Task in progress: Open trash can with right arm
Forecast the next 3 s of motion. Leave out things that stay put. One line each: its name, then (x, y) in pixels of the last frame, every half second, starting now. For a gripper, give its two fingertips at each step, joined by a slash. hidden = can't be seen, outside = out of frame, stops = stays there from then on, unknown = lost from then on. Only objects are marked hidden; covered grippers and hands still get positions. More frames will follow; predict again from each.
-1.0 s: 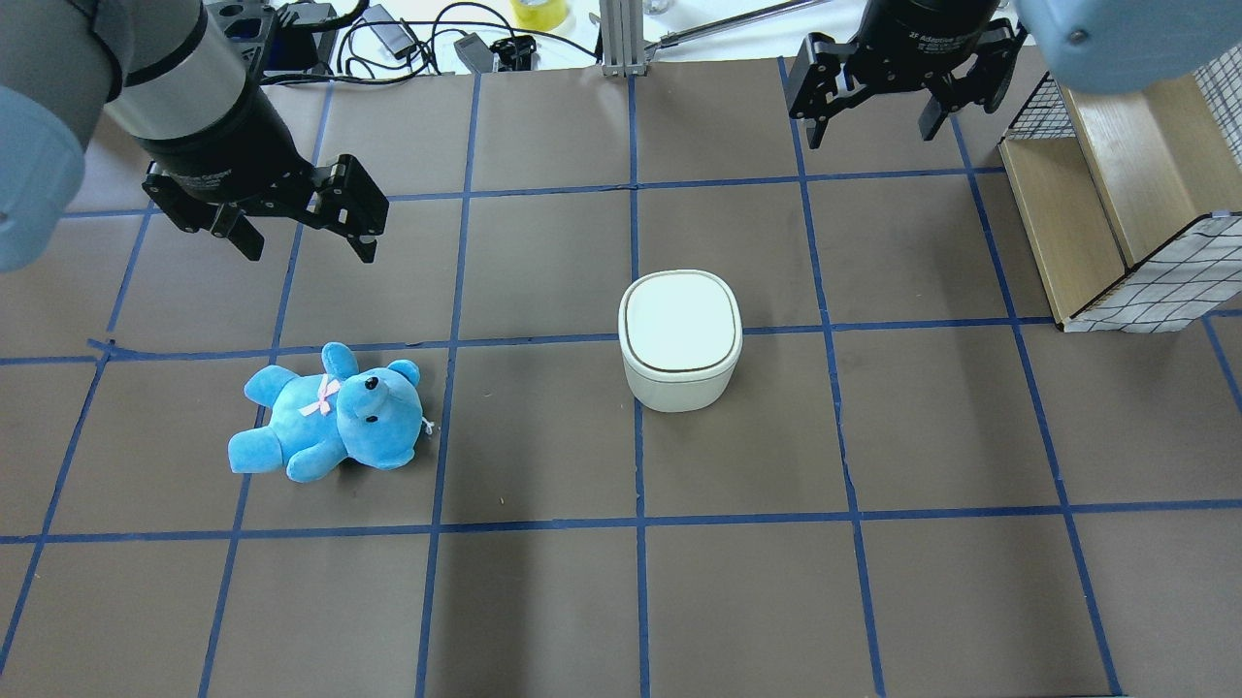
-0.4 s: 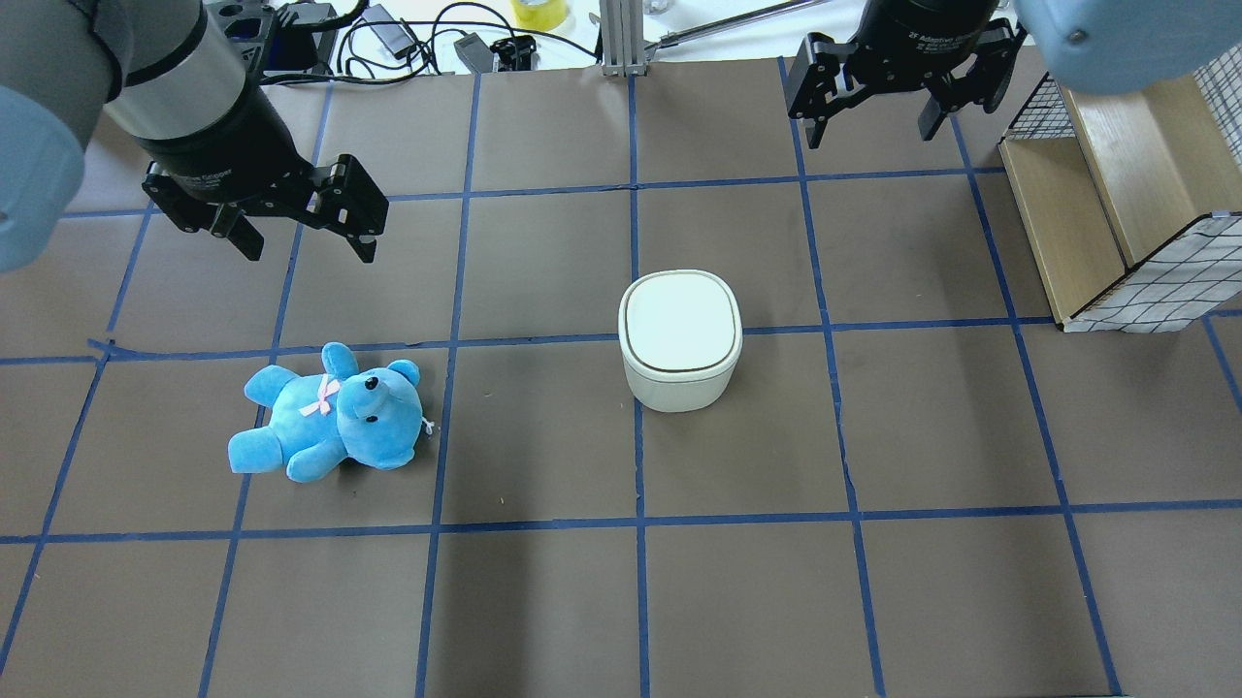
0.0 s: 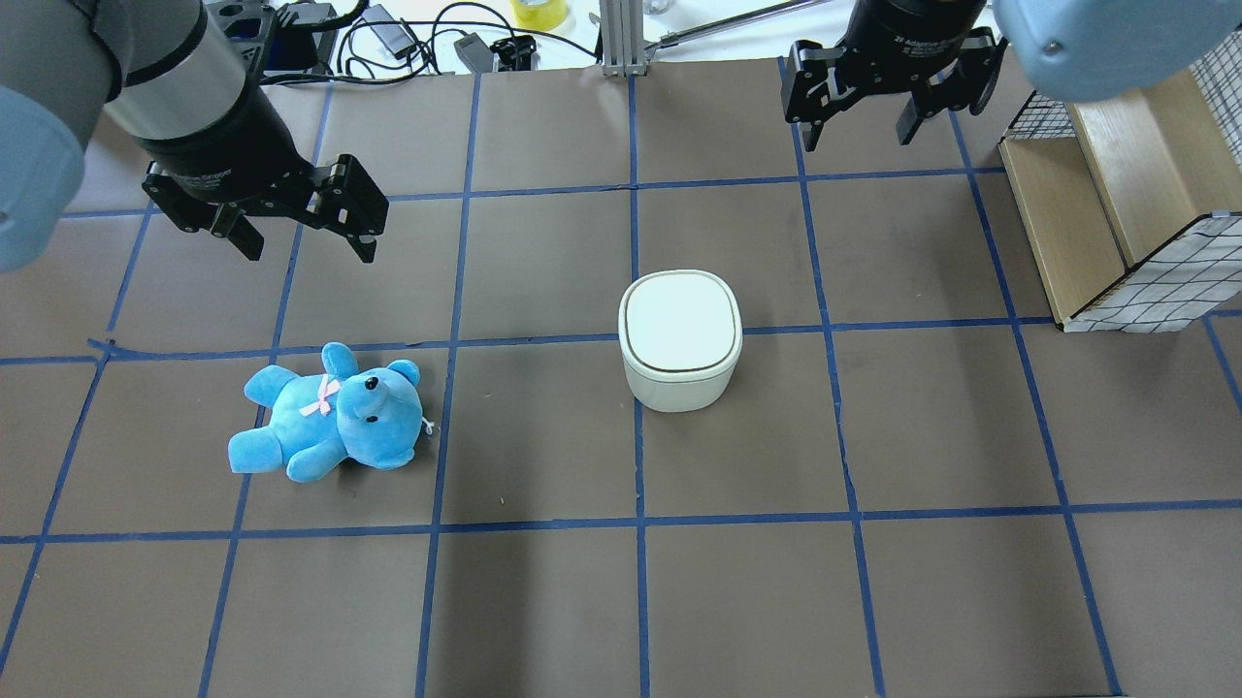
robot's right gripper: (809, 144)/(897, 139) (745, 200)/(753, 200) (719, 285)/(719, 285) (718, 319)/(718, 319) (718, 323)/(718, 323) (709, 265)/(740, 267) (743, 164)/(845, 165)

